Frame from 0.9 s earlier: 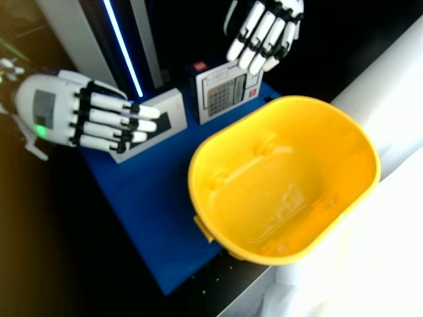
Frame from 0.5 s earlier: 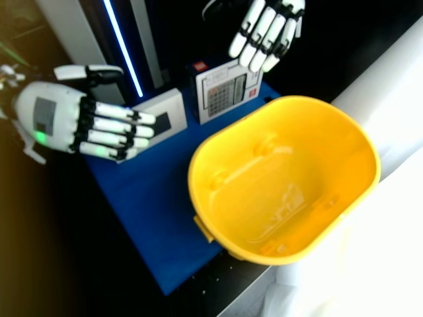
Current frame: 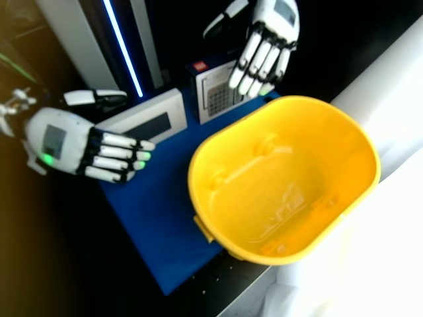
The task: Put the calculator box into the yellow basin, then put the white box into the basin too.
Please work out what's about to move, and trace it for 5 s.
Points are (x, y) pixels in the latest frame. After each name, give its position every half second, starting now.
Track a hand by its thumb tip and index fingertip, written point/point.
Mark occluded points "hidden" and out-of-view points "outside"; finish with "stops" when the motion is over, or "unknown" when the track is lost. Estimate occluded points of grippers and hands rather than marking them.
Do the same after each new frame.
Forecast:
calculator box: (226, 88) (228, 90) (230, 82) (242, 43) (279, 21) (310, 63) (304, 155) (303, 172) (284, 197) stops
white box with gray rectangle: (143, 125) (145, 123) (148, 113) (144, 100) (150, 96) (158, 90) (163, 87) (165, 82) (166, 73) (168, 55) (170, 37)
left robot hand: (126, 96)/(155, 146) (121, 116)/(149, 138) (124, 113)/(150, 128) (112, 102)/(145, 117) (116, 101)/(150, 116) (127, 97)/(160, 109) (131, 95)/(164, 107) (133, 92)/(166, 103) (135, 83)/(168, 91) (133, 61)/(168, 64) (132, 38)/(167, 38)
right robot hand: (204, 37)/(233, 86) (215, 59)/(228, 101) (231, 49)/(233, 87) (233, 14)/(249, 35) outside (307, 19)/(339, 33) (302, 109)/(322, 153) (299, 137)/(325, 179) (307, 134)/(376, 178) (347, 99)/(399, 96) (387, 65)/(422, 13)

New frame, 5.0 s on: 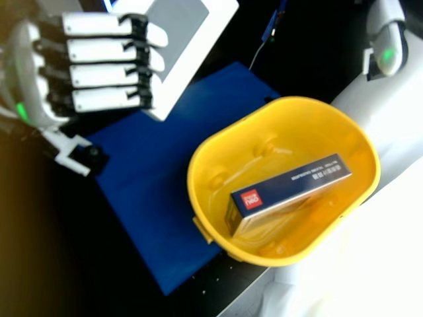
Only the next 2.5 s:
calculator box: (286, 196) (286, 196) (286, 196) (286, 196) (289, 201) (295, 209)
white box with gray rectangle: (171, 38) (200, 45) (259, 74) (265, 109) (257, 164) (255, 186)
left robot hand: (132, 38)/(167, 38) (155, 48)/(200, 49) (228, 81)/(265, 88) (249, 93)/(305, 100) (254, 91)/(341, 98) (254, 79)/(352, 85)
right robot hand: (390, 73)/(422, 20) (390, 83)/(422, 26) outside outside outside outside

